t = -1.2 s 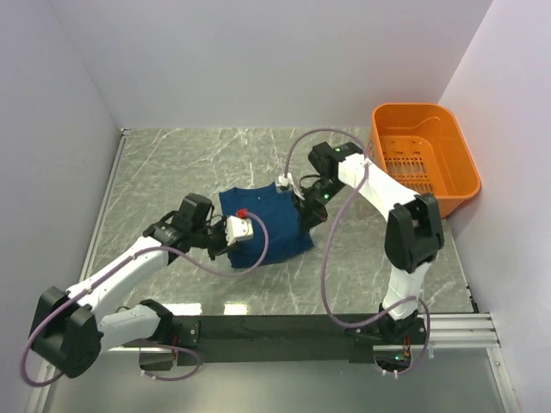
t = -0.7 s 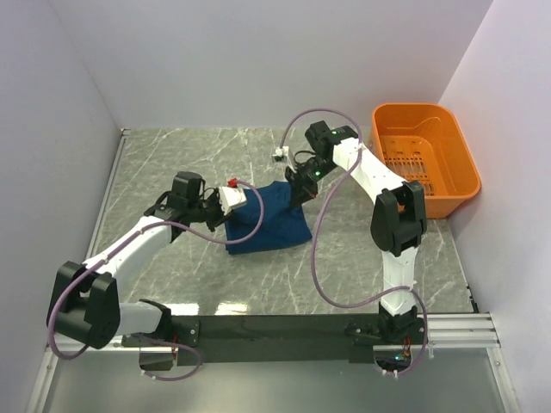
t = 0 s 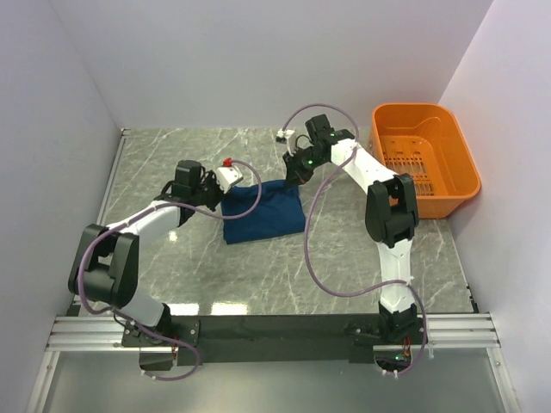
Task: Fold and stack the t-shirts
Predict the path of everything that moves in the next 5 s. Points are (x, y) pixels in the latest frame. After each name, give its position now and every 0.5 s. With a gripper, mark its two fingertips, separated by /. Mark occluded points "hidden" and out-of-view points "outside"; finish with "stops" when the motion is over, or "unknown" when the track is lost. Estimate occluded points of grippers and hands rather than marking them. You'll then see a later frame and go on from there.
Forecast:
blue t-shirt: (263, 213) (262, 211) (261, 209) (261, 209) (261, 209) (259, 208) (258, 206) (257, 206) (257, 206) (255, 205) (230, 199)
robot's left gripper: (227, 192)/(228, 193) (227, 191)/(228, 192) (212, 159)/(233, 173) (221, 165)/(238, 169) (238, 195)/(246, 194) (232, 194)/(242, 191) (223, 191)/(234, 185) (214, 169)/(232, 165) (208, 217)/(228, 209) (228, 221)/(241, 216) (201, 208)/(201, 208)
robot's right gripper: (286, 186)/(286, 186) (286, 187)/(286, 187) (284, 177)/(296, 171) (281, 179)/(282, 178) (284, 185)/(285, 185) (293, 183)/(294, 183) (294, 183)/(295, 183) (293, 179)/(298, 177) (296, 192)/(303, 187) (301, 197)/(308, 191) (309, 192)/(316, 187)

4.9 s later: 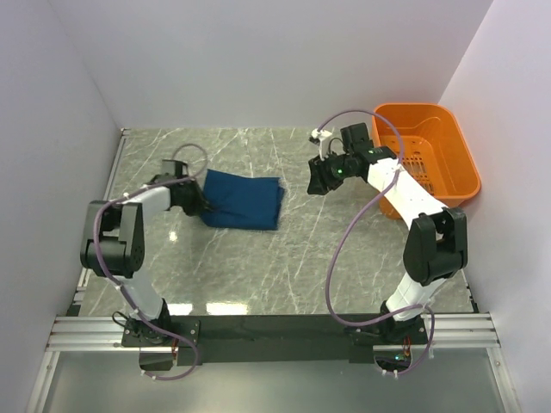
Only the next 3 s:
blue t-shirt: (242, 200) (155, 192) stops
robot's left gripper: (211, 210)/(211, 210) (133, 210)/(133, 210) (117, 207)/(133, 193) (166, 184)/(168, 183) (188, 181)/(189, 180) (193, 174)/(206, 168) (150, 151)/(175, 146)
robot's right gripper: (308, 192)/(315, 186) (312, 193)/(319, 188) (312, 193)/(318, 188) (310, 197)/(316, 192) (310, 200)/(317, 195) (313, 196)/(320, 191) (352, 162)/(379, 151)

